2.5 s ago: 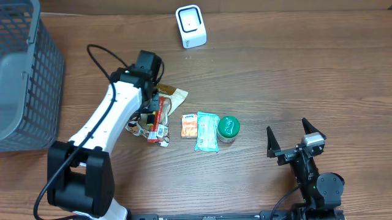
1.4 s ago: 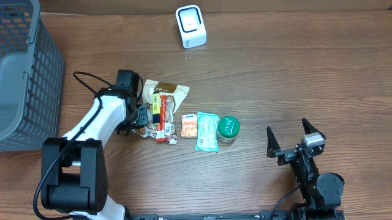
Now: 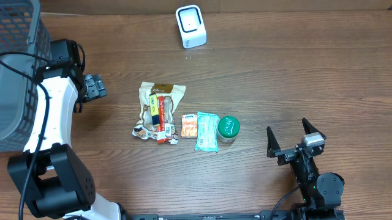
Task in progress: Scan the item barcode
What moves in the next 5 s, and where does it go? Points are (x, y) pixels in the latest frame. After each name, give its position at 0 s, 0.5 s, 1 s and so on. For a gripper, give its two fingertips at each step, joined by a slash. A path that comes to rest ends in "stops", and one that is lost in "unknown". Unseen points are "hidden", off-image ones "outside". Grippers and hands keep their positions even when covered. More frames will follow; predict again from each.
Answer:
white jar with green lid: (228, 129) (228, 129) (228, 129) (228, 129) (228, 129) (228, 129) (228, 129) (228, 129) (230, 129) (237, 126) (244, 124)
robot's right gripper: (267, 131)/(300, 121) (267, 131)/(299, 121) (270, 134)/(304, 123) (288, 127)/(329, 116) (279, 109)/(300, 107) (242, 117)/(273, 114) (217, 128)/(246, 123) (215, 130)/(243, 125) (222, 133)/(239, 130) (236, 127)/(253, 127) (231, 127)/(258, 125)

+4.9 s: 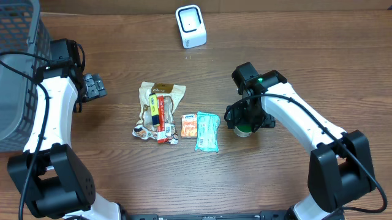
white jar with green lid: (244, 124) (244, 124) (244, 124) (244, 124) (244, 125) (242, 129) (231, 135) (222, 136) (221, 137) (229, 122) (235, 97)
robot's right gripper: (231, 127)/(258, 125) (231, 126)/(256, 125) (233, 130)/(256, 129) (232, 128)/(256, 126) (232, 127)/(255, 126) (236, 127)/(255, 127) (218, 133)/(236, 140) (211, 133)/(226, 146) (208, 133)/(223, 147) (218, 120)/(235, 130) (223, 93)/(242, 95)

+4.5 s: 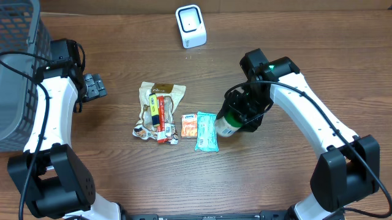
white jar with green lid: (228, 123) (235, 97) hidden hidden hidden hidden (197, 2) (197, 2) hidden hidden hidden
robot's right gripper: (216, 122)/(233, 132) (223, 97)/(242, 100) (219, 32)/(241, 28) outside outside outside (189, 3)/(204, 0) outside outside (306, 53)/(326, 63) (307, 96)/(322, 108)

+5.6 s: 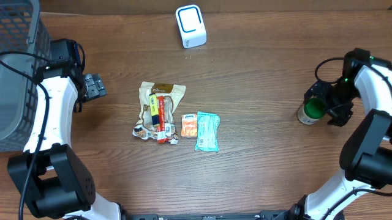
robot's right gripper: (305, 102)/(328, 121) (296, 76)/(319, 91) (222, 88)/(235, 89) (167, 110)/(179, 106) (161, 112)/(172, 108) (151, 113)/(161, 109) (151, 116)/(161, 113) (150, 119)/(160, 116) (153, 120)/(163, 117) (154, 120)/(162, 117) (155, 122)/(161, 120)

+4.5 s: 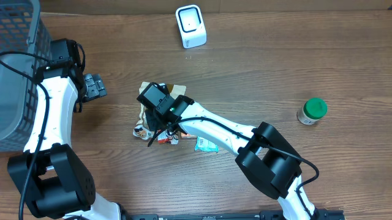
yellow highlighter with dark cap: hidden hidden hidden (162, 103) (172, 104) (181, 102) (183, 84) (188, 52) (201, 7) hidden hidden
robot's right gripper: (154, 120)/(162, 117) (155, 122)/(161, 120) (157, 122)/(159, 121) (164, 117)/(166, 116) (184, 122)/(186, 120) (191, 116)/(192, 115) (188, 109)/(189, 107) (195, 63)/(198, 61) (207, 19)/(209, 17) (202, 12)/(203, 10) (204, 15)/(206, 13)

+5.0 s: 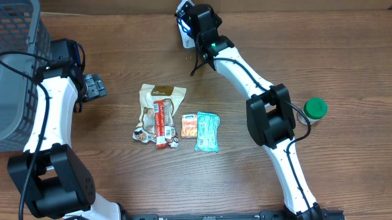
yellow highlighter with dark cap: hidden (196, 12) (197, 12) (198, 11) (210, 17) (238, 45) (266, 73) (277, 89) (277, 97) stops
robot's right gripper: (204, 15)/(206, 13) (211, 21)/(212, 19) (214, 21)/(214, 19) (212, 22)/(213, 20) (225, 10)/(227, 8) (257, 70)/(260, 68) (280, 87)/(283, 87) (271, 102)/(275, 102) (269, 102)/(275, 102) (256, 96)/(262, 97) (222, 100)/(228, 101)

